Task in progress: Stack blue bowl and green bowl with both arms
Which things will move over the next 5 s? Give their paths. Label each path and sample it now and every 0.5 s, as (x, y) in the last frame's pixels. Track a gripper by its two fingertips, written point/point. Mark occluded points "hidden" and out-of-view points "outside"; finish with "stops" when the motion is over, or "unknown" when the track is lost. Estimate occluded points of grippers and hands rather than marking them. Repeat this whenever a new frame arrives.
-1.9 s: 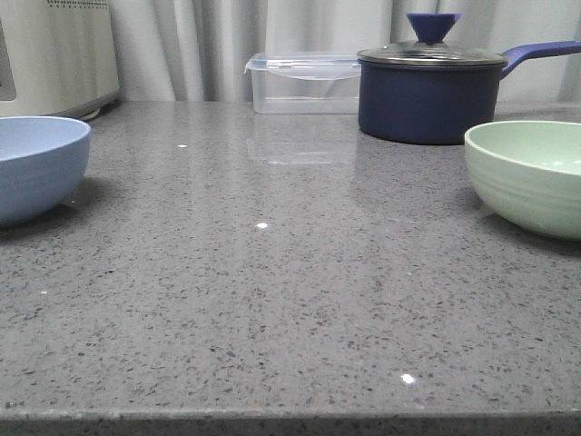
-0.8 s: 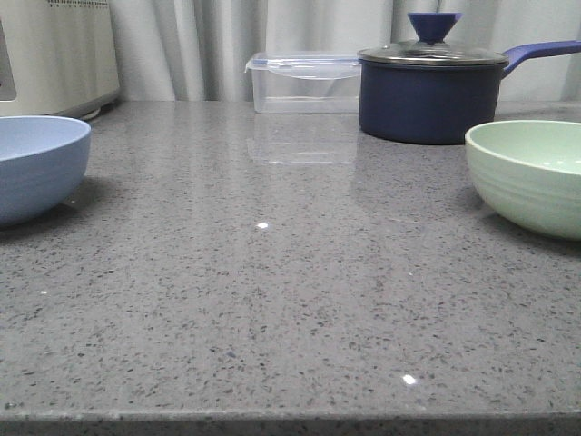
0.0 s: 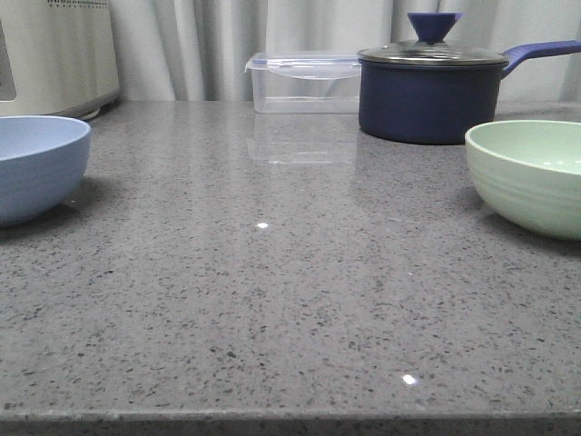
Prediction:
green bowl: (543, 178) (543, 178) (543, 178) (543, 178) (543, 178) (543, 178) (527, 149) (448, 128) (319, 144) (258, 165) (256, 166)
robot's right gripper: outside outside outside outside outside outside outside (514, 101)/(517, 101) (349, 131)/(352, 131) (318, 150)/(325, 150) (312, 126)/(336, 129)

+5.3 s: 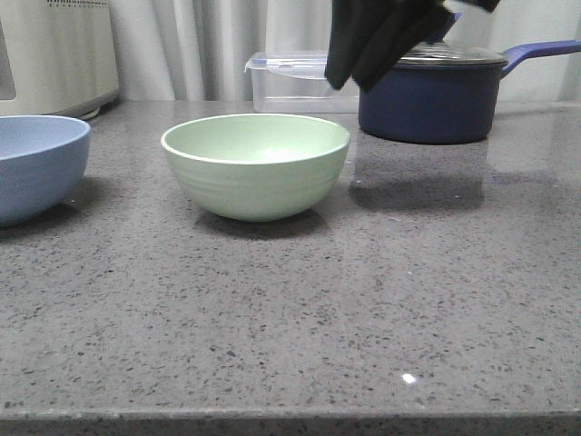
blue bowl: (25, 169) (25, 169) (25, 169) (25, 169) (25, 169) (25, 169) (25, 169) (27, 167) (30, 164) (98, 47) (173, 74)
robot's left gripper: outside outside outside outside outside outside outside outside outside (6, 26)/(10, 26) (135, 56)/(137, 56)
robot's right gripper: (328, 73)/(353, 77) (381, 131)/(403, 133) (374, 178)/(374, 178) (353, 178)/(353, 178) (345, 174)/(345, 174) stops

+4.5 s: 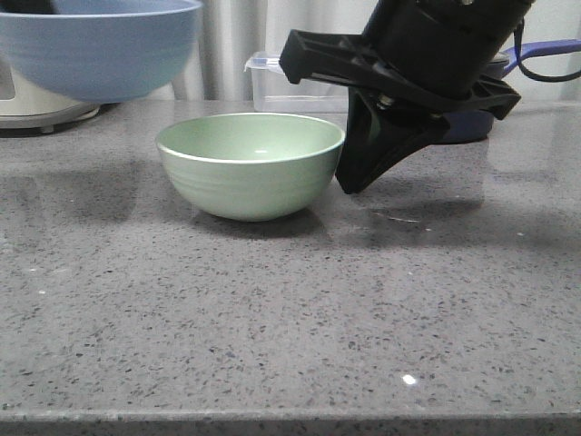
blue bowl: (98, 47) (173, 74) (249, 101) (249, 117) (249, 133) stops
robot's left gripper: (6, 26)/(10, 26) (135, 56)/(137, 56) (161, 89)/(164, 88) (150, 93)/(175, 91) (128, 66)/(156, 63) outside outside outside outside outside outside
robot's right gripper: (344, 175)/(344, 175) (344, 175)/(344, 175) (344, 175)/(344, 175) (344, 175)/(344, 175) (361, 177)/(361, 177) (541, 85)/(542, 85) outside outside outside stops

